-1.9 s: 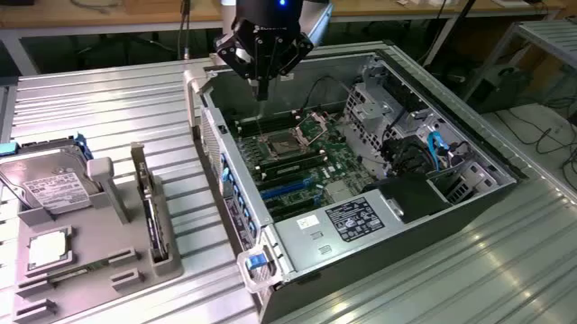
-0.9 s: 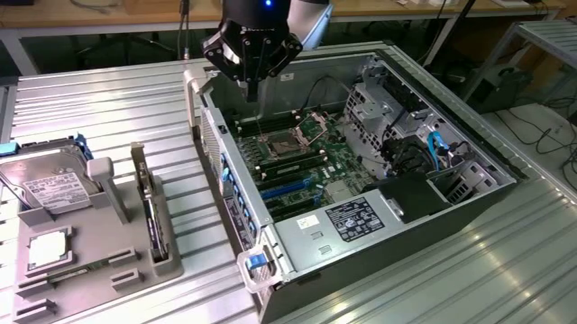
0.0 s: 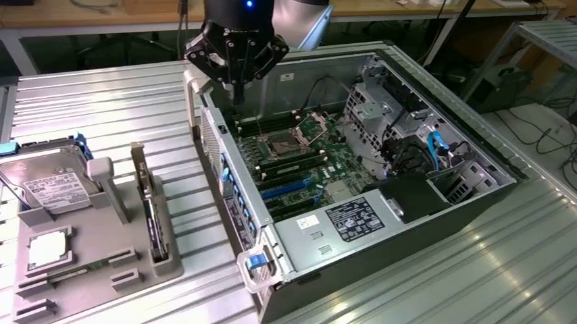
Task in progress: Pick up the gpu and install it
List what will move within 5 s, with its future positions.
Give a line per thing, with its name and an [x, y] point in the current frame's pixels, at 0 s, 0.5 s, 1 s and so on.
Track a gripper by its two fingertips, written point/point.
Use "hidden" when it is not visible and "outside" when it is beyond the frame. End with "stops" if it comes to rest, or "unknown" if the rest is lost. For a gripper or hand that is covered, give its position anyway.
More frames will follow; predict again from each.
gripper: [238, 101]/[237, 101] [230, 102]/[230, 102] [225, 103]/[225, 103] [221, 104]/[220, 104] [216, 105]/[215, 105] [211, 106]/[211, 106] [205, 107]/[205, 107] [197, 109]/[196, 109] [190, 110]/[189, 110] [182, 112]/[182, 112] [174, 113]/[174, 113]

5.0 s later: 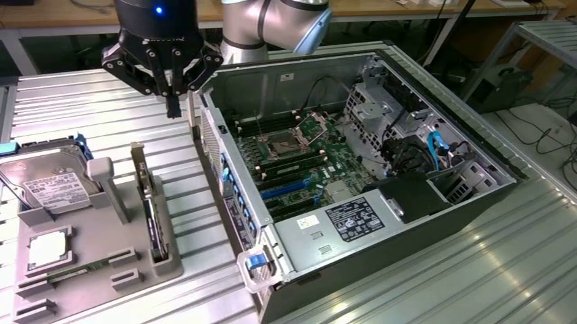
gripper: [174, 113]/[174, 113] [167, 115]/[167, 115] [154, 117]/[153, 118] [139, 120]/[139, 120] [131, 122]/[130, 122] [121, 124]/[121, 124] [110, 126]/[109, 126] [108, 126]/[108, 126] [108, 126]/[108, 126] [109, 126]/[108, 126] [121, 125]/[95, 128]

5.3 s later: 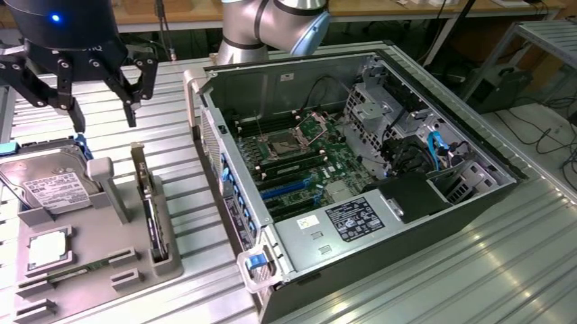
gripper: [128, 123]/[87, 127] [131, 125]/[86, 133] [137, 133]/[92, 142] [140, 141]/[96, 151] [142, 145]/[99, 156] [144, 149]/[102, 160] [148, 155]/[106, 166] [149, 156]/[108, 168] [150, 159]/[110, 170] [151, 161]/[111, 172] [152, 163]/[112, 175]

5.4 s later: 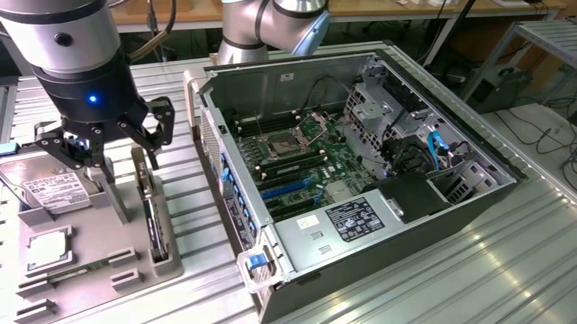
gripper: [153, 166]/[114, 178] [154, 171]/[115, 183] [156, 175]/[117, 187] [157, 180]/[119, 192] [158, 182]/[119, 194] [159, 188]/[122, 200] [160, 191]/[123, 203] [160, 192]/[124, 204] [161, 195]/[125, 207] [163, 203]/[128, 215] [165, 209]/[131, 220]

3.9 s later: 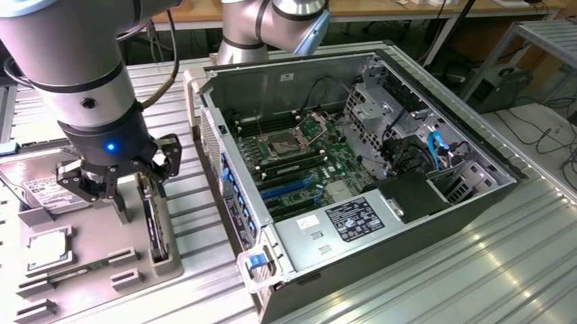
gripper: [161, 194]/[125, 206] [163, 201]/[128, 214] [165, 208]/[130, 220] [165, 211]/[131, 222] [166, 213]/[132, 223] [167, 215]/[133, 224] [163, 217]/[139, 224] [164, 219]/[141, 225] [166, 219]/[143, 225] [161, 220]/[149, 223] [161, 220]/[149, 223]

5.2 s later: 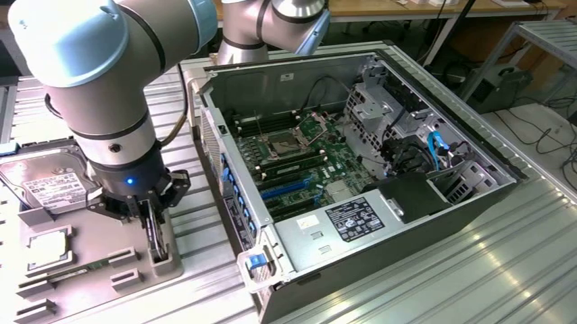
graphics card with metal bracket: [151, 211] [150, 209] [149, 207] [148, 205] [147, 203] [146, 200] [145, 198] [143, 195] [142, 192] [140, 187] [138, 184]
gripper: [161, 220]/[149, 223] [160, 216]/[148, 219] [159, 214]/[146, 217] [158, 211]/[145, 214] [157, 208]/[144, 211] [156, 206]/[143, 209] [155, 204]/[142, 207] [155, 202]/[141, 205] [153, 198]/[140, 201] [152, 193]/[138, 196] [150, 189]/[136, 193]

